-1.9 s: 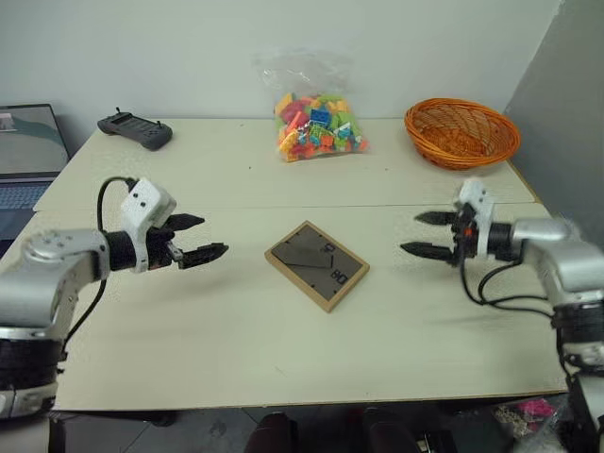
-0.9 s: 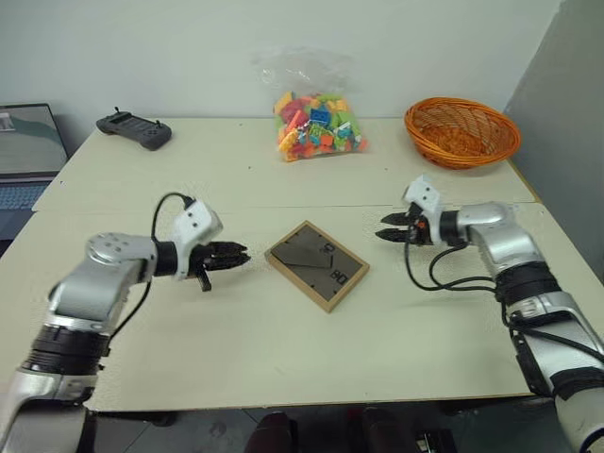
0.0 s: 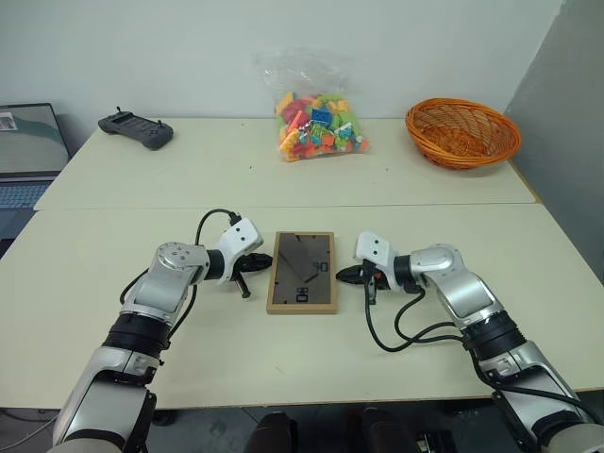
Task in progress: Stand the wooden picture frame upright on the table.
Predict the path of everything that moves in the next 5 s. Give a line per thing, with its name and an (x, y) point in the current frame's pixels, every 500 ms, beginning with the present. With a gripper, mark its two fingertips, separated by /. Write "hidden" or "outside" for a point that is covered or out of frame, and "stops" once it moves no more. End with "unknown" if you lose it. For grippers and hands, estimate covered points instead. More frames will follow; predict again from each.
wooden picture frame: (303, 272) (299, 273) (300, 273) (290, 283) (280, 271) (278, 249) (284, 239) (287, 244) (289, 271) (280, 280) (279, 277)
left gripper: (273, 260)/(273, 262) (258, 284)/(255, 287) (267, 278)/(261, 284) (296, 292)/(289, 300) (294, 284)/(287, 291) (288, 265)/(283, 272) (293, 255)/(289, 262) (297, 259)/(292, 267) (303, 279)/(298, 285) (295, 282)/(290, 288) (293, 278)/(288, 286)
right gripper: (335, 275)/(336, 277) (340, 259)/(341, 261) (336, 264)/(337, 267) (320, 271)/(321, 273) (323, 266)/(325, 268) (334, 242)/(335, 243) (341, 227)/(334, 237) (350, 233)/(342, 244) (349, 247)/(343, 261) stops

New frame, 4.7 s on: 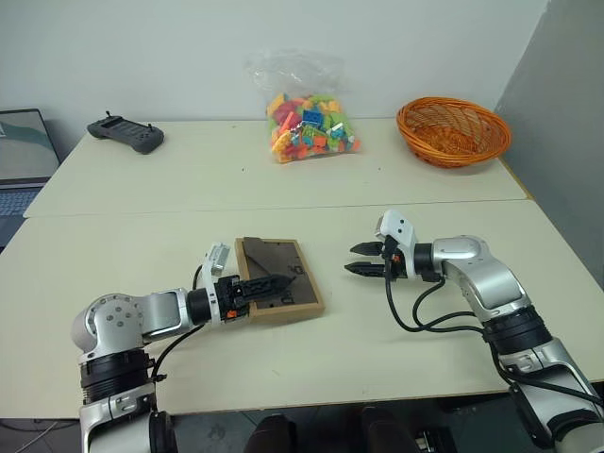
wooden picture frame: (278, 278) (279, 276) (281, 274) (278, 272) (275, 269) (276, 265) (285, 250) (294, 235) (299, 227) (295, 228) (305, 233)
left gripper: (293, 279)/(288, 287) (293, 278)/(288, 285) (295, 277)/(290, 284) (296, 277)/(290, 284) (296, 277)/(290, 284) (297, 276)/(291, 283) (303, 271)/(297, 278) (310, 265)/(303, 272) (312, 261)/(306, 269) (307, 260)/(302, 269) (315, 265)/(309, 274)
right gripper: (349, 250)/(343, 266) (350, 245)/(345, 261) (351, 242)/(345, 258) (342, 262)/(339, 280) (332, 282)/(332, 303) (336, 286)/(336, 310) (327, 256)/(318, 287) (317, 226)/(299, 264) (324, 204)/(306, 246) (351, 176)/(343, 221) (328, 183)/(329, 218)

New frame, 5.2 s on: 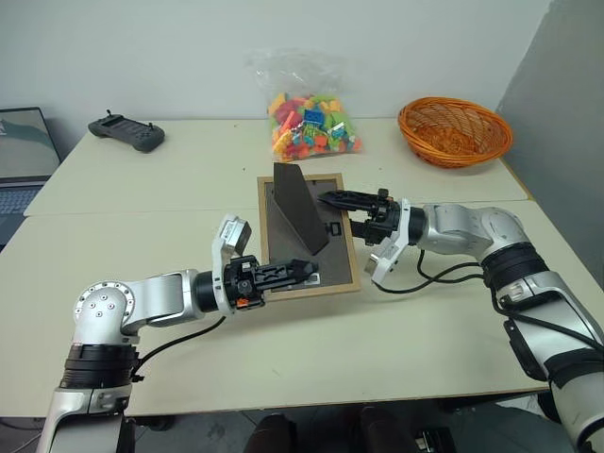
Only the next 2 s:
wooden picture frame: (308, 235) (311, 235) (314, 208) (317, 211) (322, 219)
left gripper: (318, 267)/(311, 276) (319, 258)/(319, 271) (265, 222)/(290, 239) (249, 224)/(283, 246) (255, 238)/(288, 262)
right gripper: (317, 196)/(324, 225) (322, 208)/(327, 218) (323, 212)/(320, 225) (325, 227)/(319, 238) (347, 237)/(337, 252)

